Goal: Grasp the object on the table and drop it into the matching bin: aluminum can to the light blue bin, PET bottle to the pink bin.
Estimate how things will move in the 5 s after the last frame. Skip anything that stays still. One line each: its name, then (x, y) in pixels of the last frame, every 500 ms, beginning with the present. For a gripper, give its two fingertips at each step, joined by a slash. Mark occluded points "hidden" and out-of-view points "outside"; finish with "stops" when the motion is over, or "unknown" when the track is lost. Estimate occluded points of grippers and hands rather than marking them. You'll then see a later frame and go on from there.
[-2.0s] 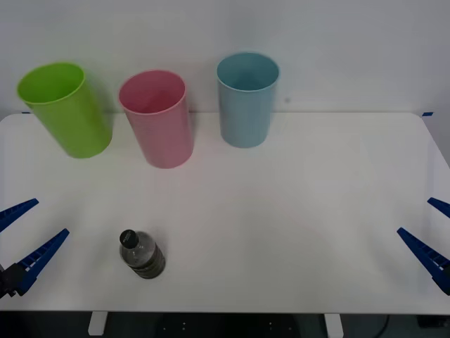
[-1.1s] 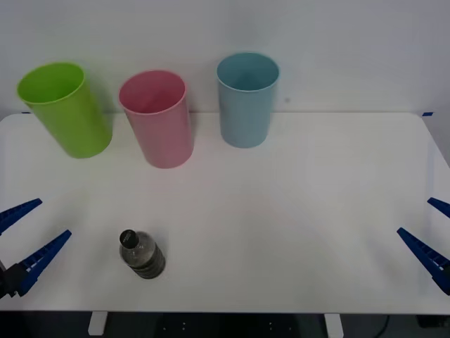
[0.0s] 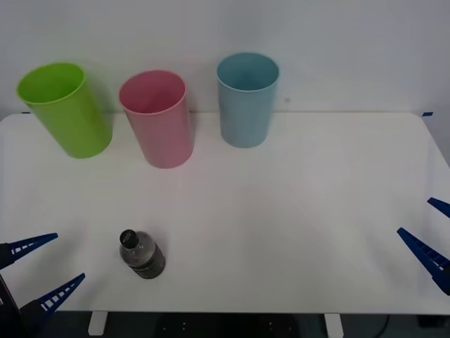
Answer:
small PET bottle with black cap: (143, 255) (143, 255) (143, 255) (143, 255) (143, 255) (143, 255) (143, 255) (143, 255) (141, 254) (133, 243) (104, 218)
robot's left gripper: (80, 272)/(54, 236) (97, 278)/(73, 242) (113, 279)/(90, 243) (127, 279)/(106, 244) (143, 274)/(120, 241) (154, 269)/(130, 236) (163, 267)/(139, 234) (159, 260)/(144, 239) (153, 252)/(148, 246) (147, 239)/(143, 233) (116, 213)/(111, 209)

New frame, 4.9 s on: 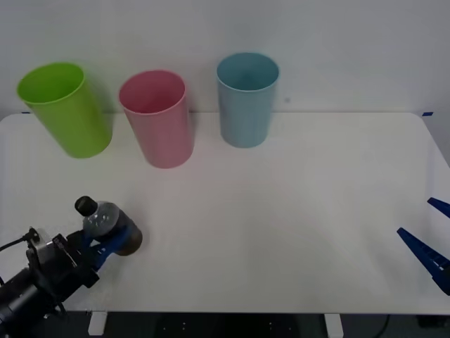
small PET bottle with black cap: (111, 227) (83, 192) (67, 146) (60, 105) (71, 78) (82, 51) (98, 33) (120, 26) (128, 27) (153, 86) (168, 128)
robot's left gripper: (124, 221)/(118, 217) (98, 186)/(92, 183) (75, 141)/(70, 140) (73, 94)/(68, 93) (80, 59)/(74, 59) (90, 41)/(83, 41) (109, 30)/(102, 29) (130, 25)/(123, 24) (140, 26)/(132, 25) (154, 28)/(120, 23) (147, 38)/(112, 35)

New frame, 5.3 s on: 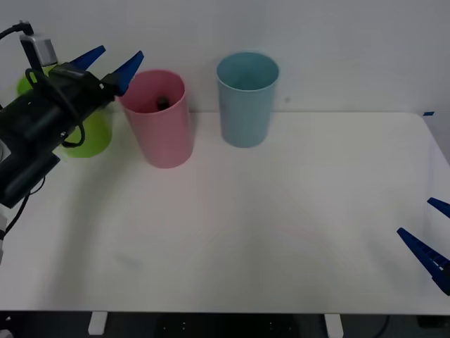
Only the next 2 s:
robot's left gripper: (136, 54)/(102, 49) (107, 93)/(74, 83) (74, 133)/(38, 117) (52, 166)/(16, 142) (32, 200)/outside

